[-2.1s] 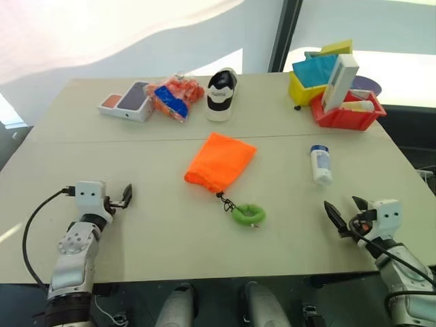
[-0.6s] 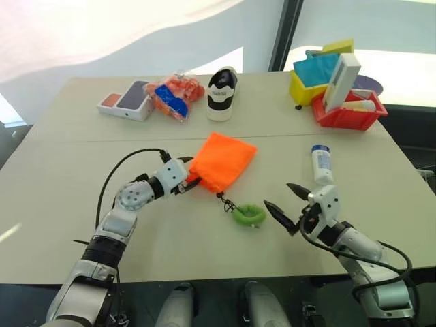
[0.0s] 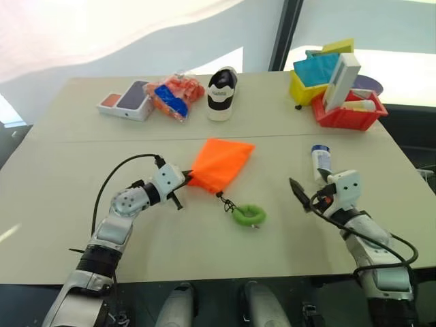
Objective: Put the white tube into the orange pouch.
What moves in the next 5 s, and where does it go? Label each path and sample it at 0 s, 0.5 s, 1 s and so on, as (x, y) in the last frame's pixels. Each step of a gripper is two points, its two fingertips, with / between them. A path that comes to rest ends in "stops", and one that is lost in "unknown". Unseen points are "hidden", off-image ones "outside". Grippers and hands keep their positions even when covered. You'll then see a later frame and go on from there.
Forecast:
white tube with blue cap: (322, 165) (322, 164) (309, 165) (259, 188) (226, 199) (227, 189) (231, 184) hidden hidden (208, 174) hidden
orange drawstring pouch: (219, 164) (215, 167) (216, 167) (217, 167) (218, 166) (217, 166) (214, 165) (210, 166) (210, 169) (208, 169) (205, 168)
green drawstring ring: (249, 215) (249, 215) (249, 215) hidden hidden hidden (244, 206) hidden hidden (245, 196) hidden
left gripper: (193, 170)/(193, 176) (190, 176)/(191, 181) (192, 175)/(194, 180) (194, 174)/(198, 180) (196, 173)/(200, 178) (206, 177)/(209, 182) (219, 185)/(222, 188) (219, 188)/(221, 191) (208, 184)/(210, 187) (197, 180)/(199, 182) (189, 185)/(190, 187)
right gripper: (289, 178)/(317, 168) (312, 169)/(334, 169) (301, 170)/(320, 168) (254, 196)/(269, 187) (223, 207)/(237, 196) (222, 196)/(237, 184) (221, 188)/(234, 175) (206, 184)/(218, 173) (207, 193)/(218, 181) (214, 193)/(220, 185) (208, 184)/(215, 177)

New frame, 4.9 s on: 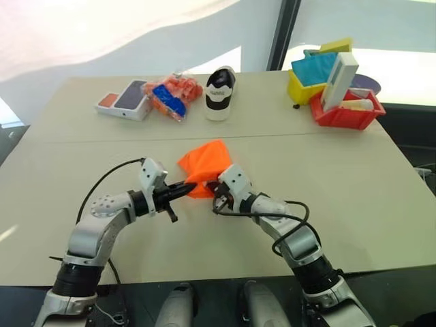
orange drawstring pouch: (206, 168) (204, 171) (203, 174) (206, 174) (211, 176) stops
green drawstring ring: hidden hidden (239, 196) (262, 200) (274, 198) (282, 196) (282, 191) stops
left gripper: (196, 183)/(197, 185) (181, 182)/(187, 191) (170, 179)/(183, 197) (174, 159)/(187, 181) (215, 158)/(219, 187) (236, 169)/(237, 200) (248, 170)/(252, 199) (245, 175)/(252, 203) (243, 179)/(251, 204) (244, 185)/(247, 191) (236, 177)/(244, 198)
right gripper: (206, 185)/(210, 182) (215, 190)/(221, 183) (225, 197)/(229, 190) (253, 203)/(258, 198) (264, 201)/(269, 195) (272, 199)/(278, 193) (272, 194)/(278, 189) stops

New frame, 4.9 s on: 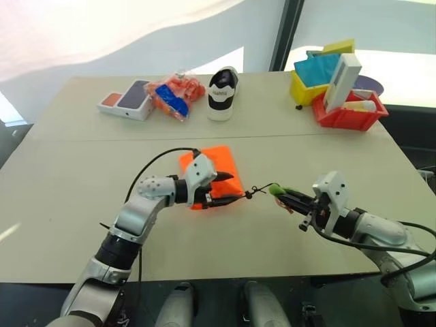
green drawstring ring: (284, 193) (284, 193) (288, 198) (290, 201) (290, 200) (291, 199) (291, 198) (296, 198) (308, 191) (303, 197) (292, 205)
left gripper: (234, 176)/(243, 197) (243, 181)/(249, 202) (244, 179)/(250, 200) (246, 179)/(251, 200) (253, 181)/(252, 203) (261, 183)/(262, 203) (260, 181)/(262, 201) (259, 182)/(260, 199) (242, 188)/(243, 197) (218, 186)/(225, 200) (189, 181)/(203, 202)
right gripper: (275, 196)/(281, 190) (276, 196)/(281, 191) (280, 199)/(287, 195) (283, 201)/(291, 197) (284, 199)/(292, 196) (284, 199)/(292, 196) (285, 198)/(293, 194) (289, 197)/(297, 194) (302, 191)/(309, 188) (292, 192)/(305, 185) (280, 198)/(297, 186)

